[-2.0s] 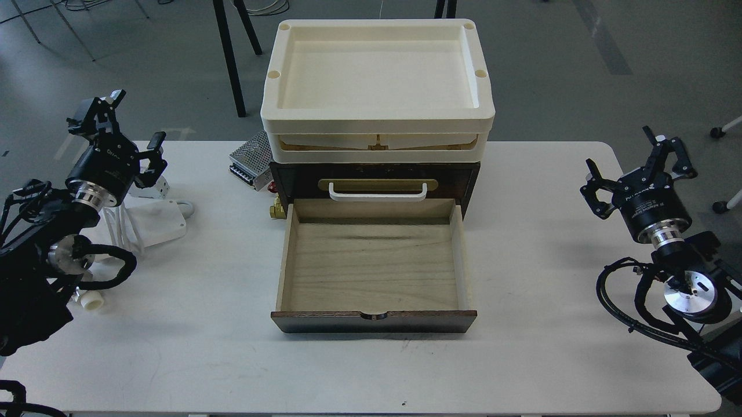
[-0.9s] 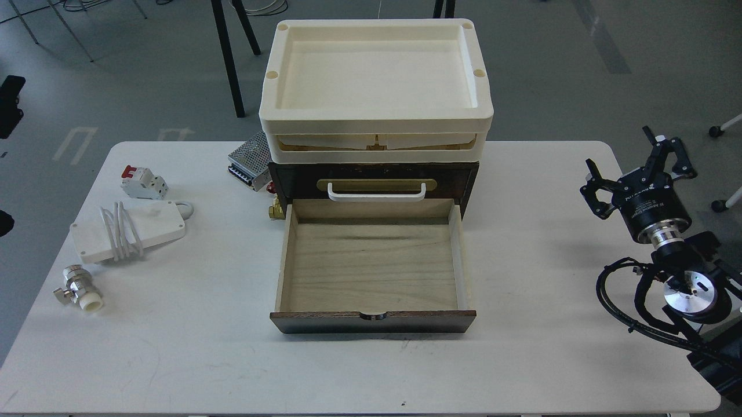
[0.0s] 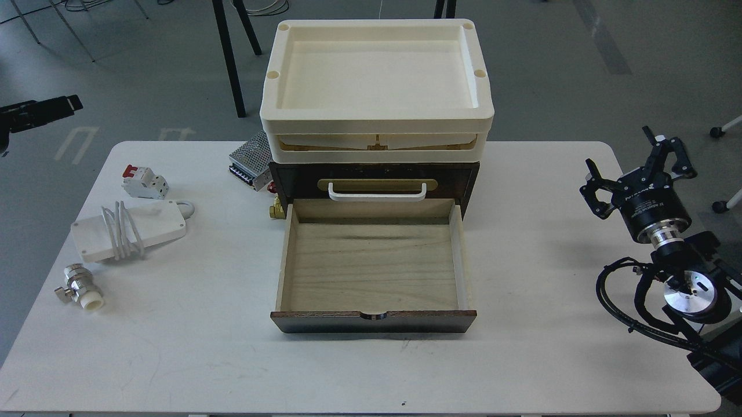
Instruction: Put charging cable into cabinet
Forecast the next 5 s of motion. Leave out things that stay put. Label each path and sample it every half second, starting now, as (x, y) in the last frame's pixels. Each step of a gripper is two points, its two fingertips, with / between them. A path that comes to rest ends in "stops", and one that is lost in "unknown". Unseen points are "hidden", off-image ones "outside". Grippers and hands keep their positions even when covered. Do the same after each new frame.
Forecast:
white power strip with wrapped cable: (130, 231) (130, 231) (131, 229) (132, 229) (133, 229) (125, 212) (82, 170) hidden hidden hidden hidden
robot's left gripper: (74, 118)/(32, 128) (121, 212)/(78, 205) (140, 227)/(99, 221) (127, 222)/(83, 220) (128, 239)/(115, 238) (98, 217)/(98, 217) (49, 181)/(48, 181) outside outside outside outside

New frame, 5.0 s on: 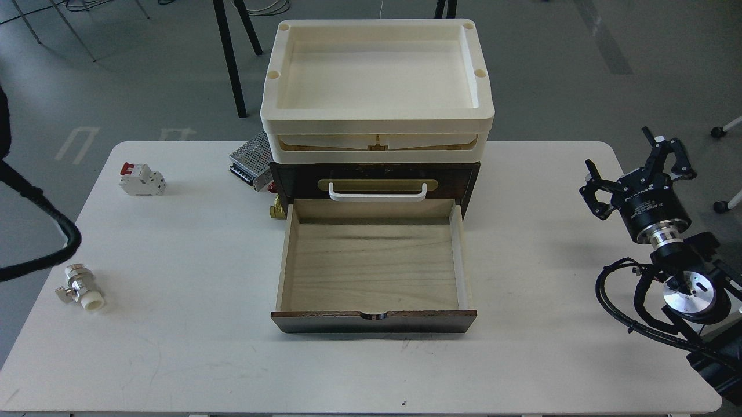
white power strip with wrapped cable: hidden hidden (560, 59) (505, 155) (450, 213) (414, 243) (376, 252) (364, 266) (362, 269) stops
robot's left gripper: outside outside (527, 28)/(527, 28) (465, 145)/(465, 145) (422, 192)/(422, 192) (386, 228)/(386, 228) (353, 239)/(353, 239) (344, 258)/(337, 256) (349, 252)/(325, 249) (282, 199)/(261, 204) (132, 120)/(133, 154)

